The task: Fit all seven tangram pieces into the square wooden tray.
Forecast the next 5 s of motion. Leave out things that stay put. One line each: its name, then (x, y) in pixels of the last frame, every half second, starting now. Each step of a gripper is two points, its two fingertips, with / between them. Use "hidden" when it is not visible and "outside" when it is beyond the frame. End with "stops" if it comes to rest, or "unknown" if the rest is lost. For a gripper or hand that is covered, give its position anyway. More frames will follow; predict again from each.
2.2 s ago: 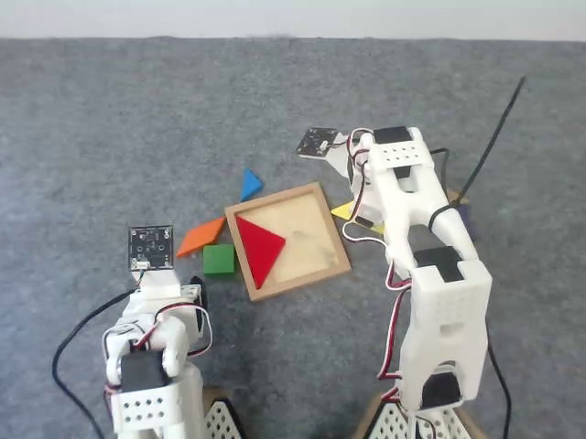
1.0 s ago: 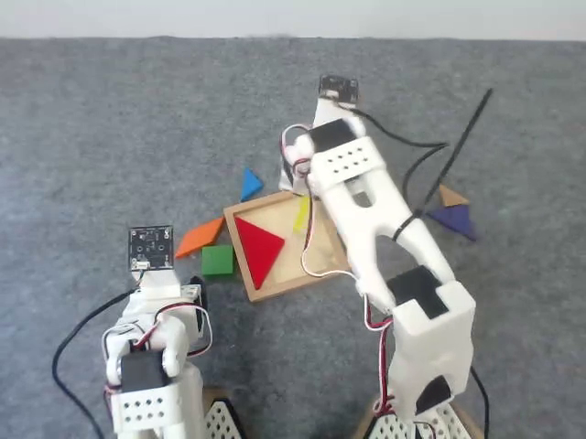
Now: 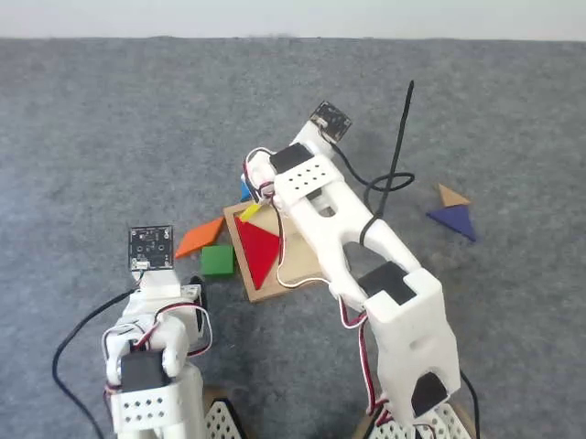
yellow large triangle: (276, 203) (282, 215) (285, 216) (285, 216) (282, 215) (279, 214) (278, 214) (278, 214) (293, 212) (316, 209) (340, 206)
red large triangle: (259, 248) (259, 248) (259, 248) (259, 248) (259, 248) (259, 248) (259, 248) (259, 248) (274, 246) (299, 243) (324, 240)
square wooden tray: (287, 241) (287, 241) (287, 241) (287, 241) (287, 241) (287, 241) (287, 241) (287, 241) (302, 240) (326, 236) (350, 233)
right gripper: (284, 205)/(269, 189) (285, 209)/(262, 189) (311, 187)/(283, 178) (329, 190)/(308, 198) (320, 207)/(303, 215) (311, 224)/(299, 233) (322, 218)/(311, 228) (331, 212)/(319, 221) (345, 209)/(334, 217) (369, 204)/(359, 211) (394, 198)/(384, 205)

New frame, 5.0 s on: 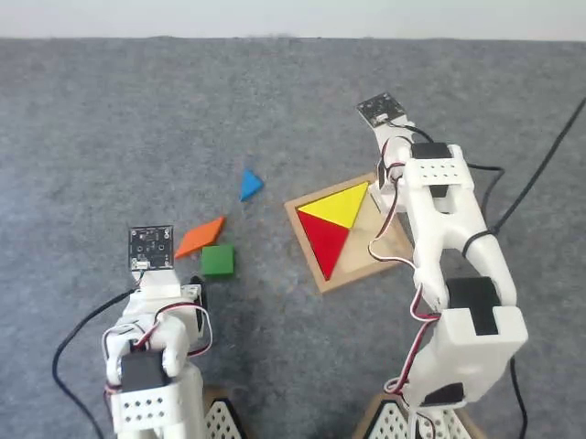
orange parallelogram: (201, 237) (201, 237) (201, 237) (201, 237) (200, 238) (195, 244) (190, 250) (188, 252) (190, 251) (202, 239) (257, 199)
green square: (218, 260) (218, 260) (218, 260) (218, 260) (218, 262) (218, 271) (218, 280) stops
left gripper: (181, 282)/(196, 279) (181, 282)/(196, 279) (174, 283)/(189, 281) (152, 277)/(169, 283) (175, 234)/(199, 249) (177, 234)/(203, 247) (180, 233)/(207, 245) (176, 241)/(209, 249) (179, 248)/(213, 254) (190, 237)/(217, 243) (245, 196)/(272, 200)
right gripper: (394, 198)/(384, 205) (432, 208)/(418, 211) (466, 288)/(453, 289) (463, 297)/(451, 299) stops

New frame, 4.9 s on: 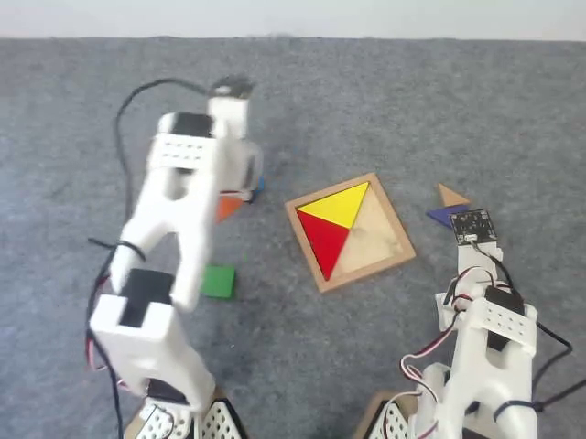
orange parallelogram: (233, 198) (353, 200) (363, 203) (369, 215) stops
left gripper: (221, 195)/(248, 200) (342, 200)/(366, 200) (351, 204)/(376, 201) (355, 206)/(390, 199) (300, 177)/(335, 172) (231, 140)/(264, 138) (207, 175)/(238, 173) (183, 211)/(212, 208) (168, 232)/(197, 229) stops
right gripper: (462, 299)/(450, 301) (462, 299)/(450, 301) (462, 299)/(450, 301) (462, 299)/(450, 301) (462, 299)/(450, 301) (462, 299)/(450, 301) (466, 263)/(453, 266) (470, 226)/(457, 231) (470, 202)/(456, 209) (464, 198)/(449, 207) (459, 199)/(444, 209)

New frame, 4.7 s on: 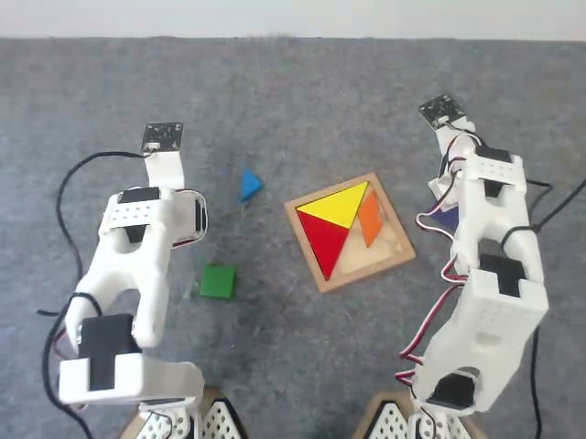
purple medium triangle: (456, 220) (453, 222) (451, 224) (447, 228) stops
right gripper: (461, 197)/(447, 207) (457, 200)/(443, 210) (452, 202)/(437, 211) (443, 196)/(425, 202) (438, 193)/(416, 198) (438, 197)/(412, 200) (438, 201)/(407, 202) (439, 202)/(408, 202) (439, 202)/(410, 203) (439, 202)/(410, 201) (437, 199)/(411, 192)

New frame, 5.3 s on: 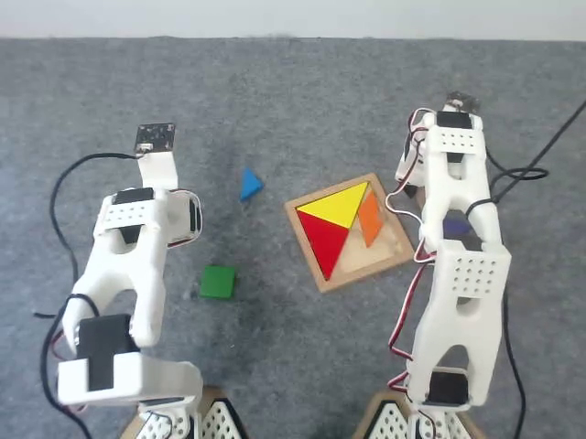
tan small triangle: (426, 198) (418, 198) (385, 198) hidden hidden hidden (360, 235) stops
left gripper: (164, 233)/(192, 230) (164, 233)/(192, 230) (164, 234)/(192, 230) (165, 236)/(193, 232) (165, 237)/(193, 233) (165, 237)/(193, 234) (166, 238)/(194, 235) (166, 239)/(194, 235) (186, 249)/(224, 251) (201, 270)/(244, 277) (204, 281)/(243, 287)
right gripper: (436, 200)/(410, 194) (428, 198)/(402, 193) (386, 199)/(360, 202) (361, 218)/(336, 224) (357, 225)/(334, 232) (371, 216)/(348, 223) (387, 196)/(364, 203) (439, 212)/(417, 215) (468, 254)/(447, 254) (463, 278)/(441, 279) (461, 281)/(439, 282)

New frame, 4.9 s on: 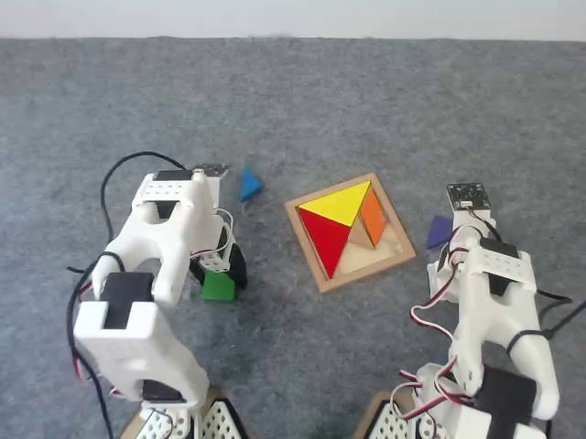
green square: (219, 284) (226, 283) (290, 247) (349, 259) (355, 253) (355, 245) (357, 243) (357, 242) (356, 249) (353, 255) (353, 257)
left gripper: (202, 282)/(242, 287) (210, 278)/(246, 286) (277, 239)/(310, 253) (337, 250)/(366, 271) (344, 244)/(373, 265) (342, 236)/(373, 255) (342, 228)/(374, 240) (344, 216)/(366, 223) (346, 224)/(360, 229) (348, 234)/(358, 237) (353, 228)/(364, 232)

